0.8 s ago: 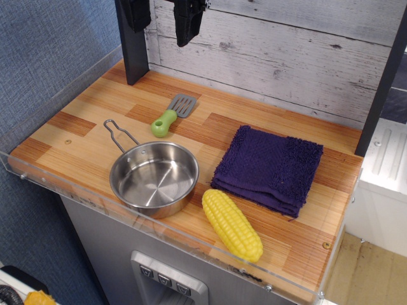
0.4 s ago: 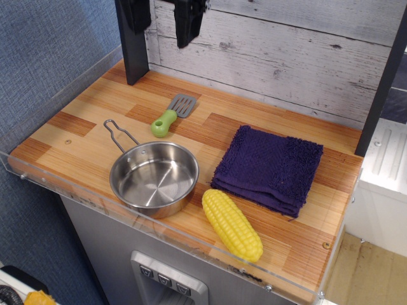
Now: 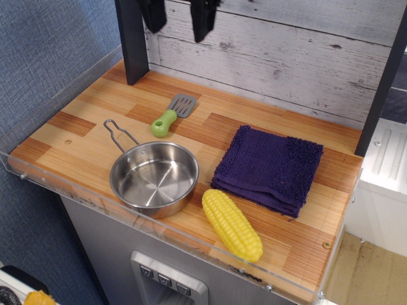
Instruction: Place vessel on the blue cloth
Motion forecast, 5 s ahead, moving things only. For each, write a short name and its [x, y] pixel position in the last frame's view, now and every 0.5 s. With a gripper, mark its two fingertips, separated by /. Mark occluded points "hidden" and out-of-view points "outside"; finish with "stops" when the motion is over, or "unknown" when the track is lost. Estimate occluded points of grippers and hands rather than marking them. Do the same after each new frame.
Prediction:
steel pan with wire handle: [153, 176] [153, 176] [153, 176] [151, 175] [142, 171] [132, 167] [165, 146] [208, 121] [225, 145] [234, 151] [245, 150]
yellow toy corn cob: [232, 226] [232, 226] [232, 226] [232, 226] [232, 226] [232, 226] [232, 226] [232, 226] [235, 224] [239, 223] [240, 223]
folded dark blue cloth: [268, 170] [268, 170] [268, 170] [268, 170] [268, 170] [268, 170] [268, 170] [268, 170] [268, 170] [271, 163] [272, 160]
black robot gripper: [155, 32]/[200, 42] [149, 100]/[192, 117] [146, 159]/[182, 189] [151, 185]/[180, 213] [150, 180]/[168, 196] [149, 176]/[157, 179] [185, 156]/[191, 156] [230, 131]/[236, 131] [249, 162]/[257, 166] [256, 174]/[264, 180] [267, 172]/[276, 178]

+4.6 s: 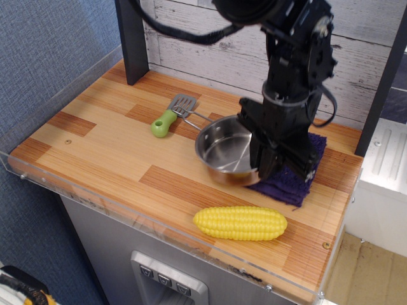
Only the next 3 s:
steel pan with wire handle: [235, 149] [248, 150] [260, 151] [272, 152] [262, 152] [247, 152] [238, 151]
folded dark blue cloth: [272, 161] [272, 160] [273, 160] [274, 160] [266, 157] [255, 154] [249, 152]
black robot gripper: [257, 172]/[265, 179] [270, 172]/[278, 178] [283, 172]/[291, 178] [296, 172]/[305, 178] [280, 146]/[295, 154] [255, 113]/[280, 125] [241, 93]/[270, 107]

